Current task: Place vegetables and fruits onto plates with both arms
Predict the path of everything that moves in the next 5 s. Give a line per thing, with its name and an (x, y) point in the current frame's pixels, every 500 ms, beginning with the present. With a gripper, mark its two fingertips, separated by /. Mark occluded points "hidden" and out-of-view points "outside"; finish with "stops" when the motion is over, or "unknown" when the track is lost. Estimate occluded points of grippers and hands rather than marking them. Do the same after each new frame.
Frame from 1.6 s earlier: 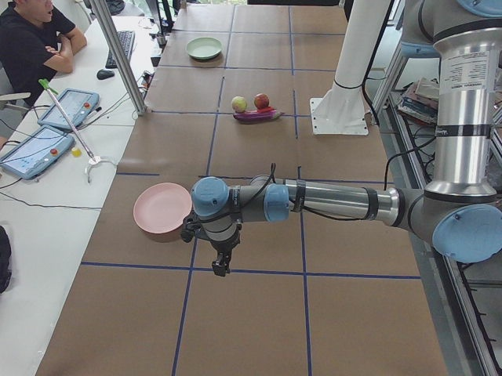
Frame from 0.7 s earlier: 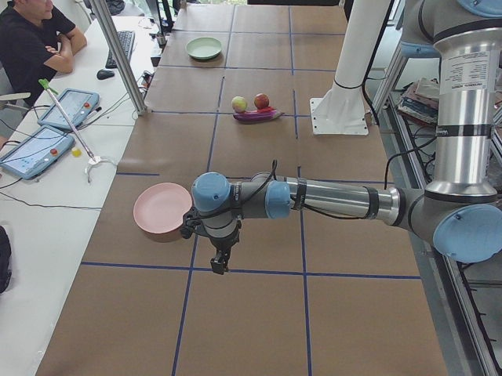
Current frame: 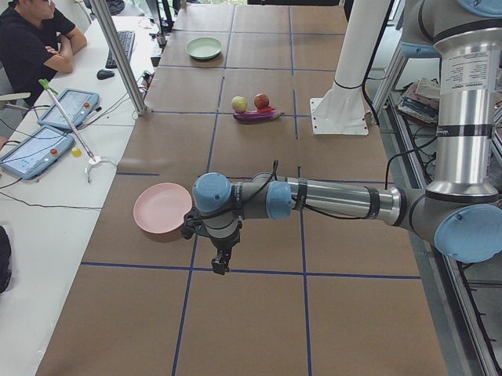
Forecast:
yellow-green peach: (239, 104) (239, 104) (239, 104) (239, 104) (239, 104) (239, 104) (239, 104) (236, 96) (226, 74) (219, 54) (215, 41)
robot's left gripper: (226, 269)/(236, 243) (226, 270)/(236, 243) (226, 270)/(237, 243) (225, 270)/(235, 243) (227, 272)/(237, 245) (230, 273)/(239, 246) (231, 273)/(240, 246) (229, 270)/(239, 243) (222, 265)/(233, 239) (219, 232)/(228, 208) (224, 184)/(228, 163)
robot's right gripper: (264, 8)/(263, 2) (260, 12)/(260, 7) (251, 26)/(252, 21) (246, 52)/(250, 47) (235, 83)/(242, 77) (227, 98)/(237, 92) (230, 105)/(240, 97) (235, 109)/(245, 101) (228, 94)/(236, 89) (213, 56)/(219, 50) (214, 40)/(218, 33)

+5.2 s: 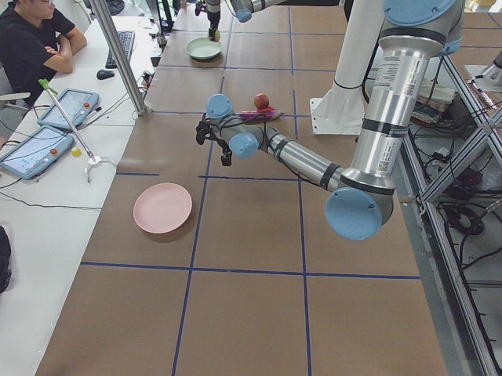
yellow-green peach: (214, 35) (214, 40) (214, 44) stops
purple eggplant: (257, 117) (257, 117) (257, 117) (256, 117) (245, 118) (233, 120) (218, 128) (188, 162) (157, 196) (146, 210) (147, 212)
robot's left gripper: (229, 165)/(232, 146) (251, 135)/(253, 119) (272, 124)/(273, 110) (277, 121)/(278, 108) (275, 122)/(276, 110) (263, 118)/(263, 113) (232, 127)/(231, 123) (191, 166)/(191, 162) (163, 206)/(164, 201) (160, 212)/(164, 198) (165, 198)/(169, 181)
robot's right gripper: (214, 41)/(217, 34) (215, 44)/(218, 37) (212, 39)/(216, 31) (212, 37)/(216, 30) (213, 37)/(217, 30) (214, 37)/(217, 30) (214, 39)/(218, 32) (227, 54)/(233, 49) (244, 77)/(249, 71) (249, 89)/(255, 84) (248, 97)/(257, 91)

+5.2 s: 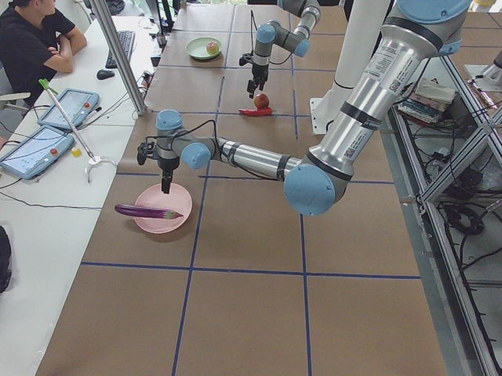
round red fruit: (261, 101) (252, 92) (242, 83) (231, 72) (208, 53) (205, 48) (204, 44) (202, 40) stops
red chili pepper: (256, 112) hidden hidden hidden (256, 112) (256, 112) (256, 112) (255, 113) (225, 135) (195, 157) (169, 179)
robot's left gripper: (167, 193)/(170, 176) (175, 176)/(176, 158) (211, 146)/(209, 128) (244, 125)/(241, 109) (253, 118)/(253, 104) (253, 115)/(254, 103) (254, 119)/(255, 108) (255, 116)/(255, 110) (247, 110)/(247, 108) (204, 135)/(204, 132) (165, 184)/(165, 181)
robot's right gripper: (251, 99)/(260, 92) (258, 105)/(267, 98) (255, 102)/(263, 97) (228, 76)/(236, 71) (204, 57)/(211, 51) (193, 43)/(199, 36) (197, 41)/(203, 33) (200, 45)/(207, 35) (198, 45)/(204, 35) (206, 43)/(211, 36) (215, 43)/(219, 37)

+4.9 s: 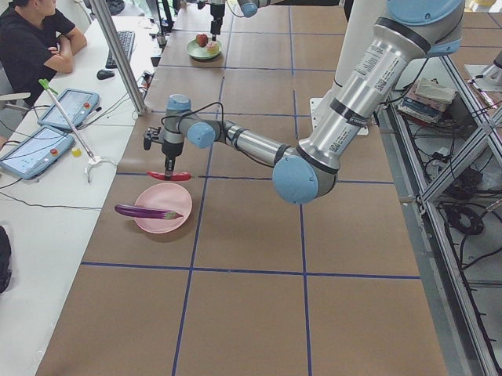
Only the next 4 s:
red chili pepper: (170, 176) (162, 194) hidden hidden hidden (158, 201) stops
robot's left gripper: (169, 178)/(169, 175) (156, 199)/(156, 195) (161, 191)/(163, 175) (171, 209)/(180, 189) (169, 243)/(183, 219) (196, 259)/(208, 231) (233, 268)/(241, 240) (246, 273)/(253, 244) (247, 273)/(254, 244)
robot's right gripper: (214, 42)/(219, 37) (217, 45)/(221, 40) (218, 41)/(223, 35) (224, 21)/(226, 14) (238, 4)/outside (248, 1)/outside (253, 3)/outside (257, 5)/outside (257, 5)/outside

